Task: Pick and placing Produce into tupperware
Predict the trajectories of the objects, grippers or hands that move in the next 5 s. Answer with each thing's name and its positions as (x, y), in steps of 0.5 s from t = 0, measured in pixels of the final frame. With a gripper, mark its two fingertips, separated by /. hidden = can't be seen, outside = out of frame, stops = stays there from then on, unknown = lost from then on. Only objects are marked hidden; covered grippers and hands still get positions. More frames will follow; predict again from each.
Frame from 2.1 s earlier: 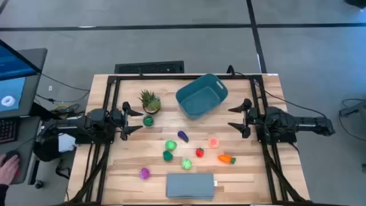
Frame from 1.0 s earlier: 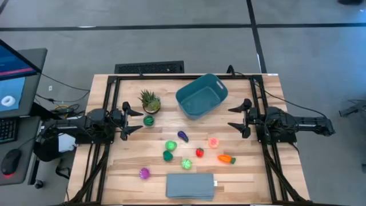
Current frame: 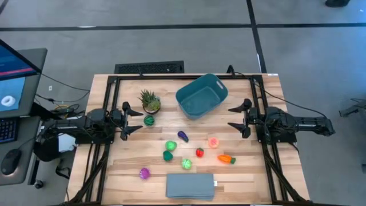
robot's left gripper: (144, 115)/(143, 126) (144, 115)/(143, 126) (144, 115)/(143, 126) (144, 115)/(143, 126) (144, 115)/(143, 126) (144, 115)/(143, 126) (144, 115)/(143, 126) (144, 115)/(143, 126) (142, 113)/(139, 121) (141, 107)/(139, 110) (142, 110)/(141, 113)
robot's right gripper: (228, 123)/(228, 110) (228, 123)/(228, 110) (228, 123)/(228, 110) (228, 123)/(228, 110) (228, 123)/(228, 110) (228, 123)/(228, 110) (228, 123)/(228, 110) (228, 123)/(228, 110) (228, 123)/(228, 110) (233, 114)/(229, 110) (233, 107)/(230, 105)

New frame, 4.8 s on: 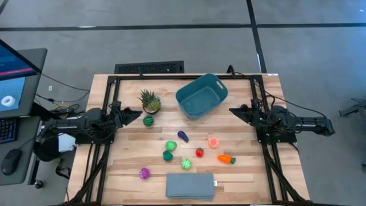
robot's left gripper: (143, 112)/(141, 115) (142, 110)/(141, 112) (143, 111)/(142, 113) (143, 113)/(139, 115) (142, 112)/(140, 114) (144, 126)/(140, 128) (146, 160)/(144, 166) (153, 159)/(152, 166) (148, 165)/(142, 174) (147, 167)/(140, 178) (150, 167)/(142, 178)
robot's right gripper: (233, 111)/(229, 108) (233, 107)/(230, 104) (233, 107)/(231, 104) (233, 105)/(231, 101) (233, 104)/(232, 101) (242, 109)/(234, 106) (235, 111)/(230, 103) (237, 103)/(233, 92) (231, 110)/(226, 100) (230, 122)/(224, 112) (233, 122)/(228, 110)

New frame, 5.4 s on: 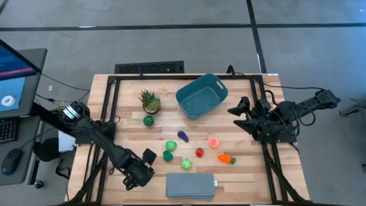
purple toy onion: hidden hidden hidden hidden hidden hidden hidden (166, 153) (177, 133) (181, 109) (192, 96)
robot's left gripper: (151, 165)/(142, 177) (151, 166)/(142, 177) (150, 167)/(142, 179) (149, 169)/(141, 179) (148, 170)/(142, 178) (152, 168)/(146, 177) (160, 160)/(156, 169) (170, 145)/(169, 155) (180, 125)/(181, 135) (182, 99)/(186, 108) (193, 93)/(197, 101)
robot's right gripper: (234, 122)/(228, 110) (235, 124)/(228, 113) (235, 124)/(228, 113) (235, 124)/(229, 112) (234, 125)/(228, 113) (234, 125)/(228, 113) (234, 125)/(228, 113) (236, 129)/(229, 117) (244, 128)/(236, 116) stops

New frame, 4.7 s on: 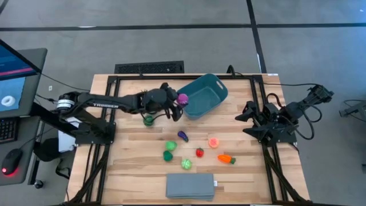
purple toy onion: (182, 100) (198, 94) (200, 92) (198, 94) (198, 96) hidden hidden (192, 104) stops
robot's left gripper: (184, 95)/(188, 103) (198, 90)/(202, 98) (196, 90)/(200, 97) (194, 93)/(197, 100) (194, 95)/(198, 103) (194, 96)/(197, 105) (186, 115)/(185, 126) (176, 128)/(174, 142) (157, 131)/(161, 147) (184, 151)/(184, 169) (204, 154)/(197, 169)
robot's right gripper: (243, 131)/(235, 118) (242, 130)/(235, 118) (243, 133)/(235, 121) (242, 133)/(235, 121) (242, 132)/(235, 120) (239, 136)/(232, 125) (241, 143)/(237, 133) (243, 152)/(240, 144) (237, 151)/(236, 141) (234, 146)/(233, 137) (236, 153)/(234, 143)

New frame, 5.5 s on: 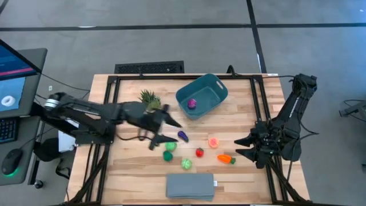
orange toy carrot: (226, 159) (226, 159) (226, 159) (226, 159) (226, 159) (226, 159) (226, 159) (225, 157) (224, 156) (223, 153) (221, 135)
robot's left gripper: (180, 125)/(177, 138) (151, 122)/(150, 133) (142, 118)/(143, 128) stops
robot's right gripper: (236, 150)/(234, 141) (229, 159)/(230, 151) (229, 164)/(232, 153) (224, 164)/(228, 154) (225, 162)/(228, 152) (224, 163)/(228, 153) (224, 163)/(227, 153) (224, 162)/(227, 153) (223, 161)/(225, 156) (220, 157)/(223, 151) (216, 139)/(219, 134)

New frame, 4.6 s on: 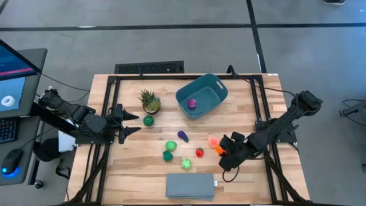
orange toy carrot: (222, 152) (221, 130) (222, 101) (215, 98) (208, 95) (203, 93) (202, 96) (201, 98) stops
robot's right gripper: (219, 155)/(222, 150) (215, 133)/(218, 129) (215, 104)/(219, 99) (205, 89)/(208, 86) (198, 92)/(202, 90) (197, 95)/(201, 92) (193, 96)/(197, 90) (212, 104)/(215, 96) (224, 117)/(227, 108) (222, 133)/(225, 124) (221, 139)/(225, 130)

